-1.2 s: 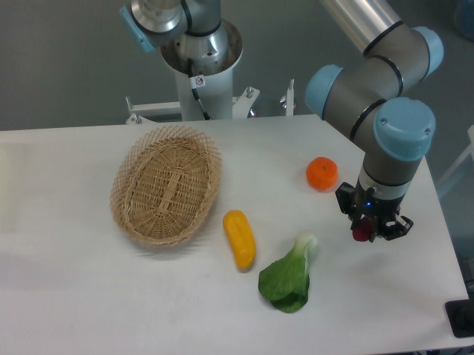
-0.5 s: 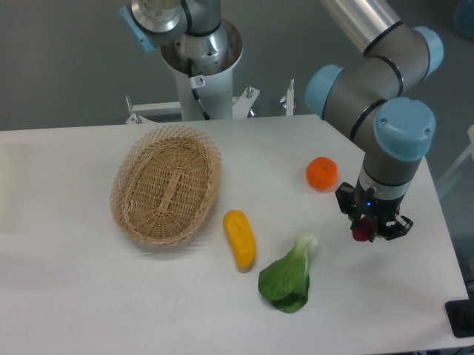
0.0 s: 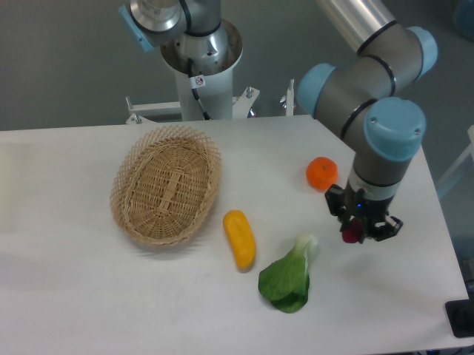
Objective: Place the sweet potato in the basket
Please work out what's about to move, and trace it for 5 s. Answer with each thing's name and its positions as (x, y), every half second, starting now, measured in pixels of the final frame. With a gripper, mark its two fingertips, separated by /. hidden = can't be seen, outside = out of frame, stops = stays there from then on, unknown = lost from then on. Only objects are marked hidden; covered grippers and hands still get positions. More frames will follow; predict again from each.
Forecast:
purple sweet potato: (360, 223) (312, 219) (252, 207) (198, 195) (182, 189) (176, 185) (178, 193) (181, 202) stops
gripper: (358, 237)/(351, 232) (305, 239)/(297, 234) (241, 217)/(235, 212) (182, 207)/(177, 201) (167, 196)/(163, 190) (165, 198)/(157, 185) (171, 202)/(152, 171) (195, 209)/(173, 179) (257, 210)/(231, 182) (318, 242)/(284, 214) (352, 234)/(318, 206)

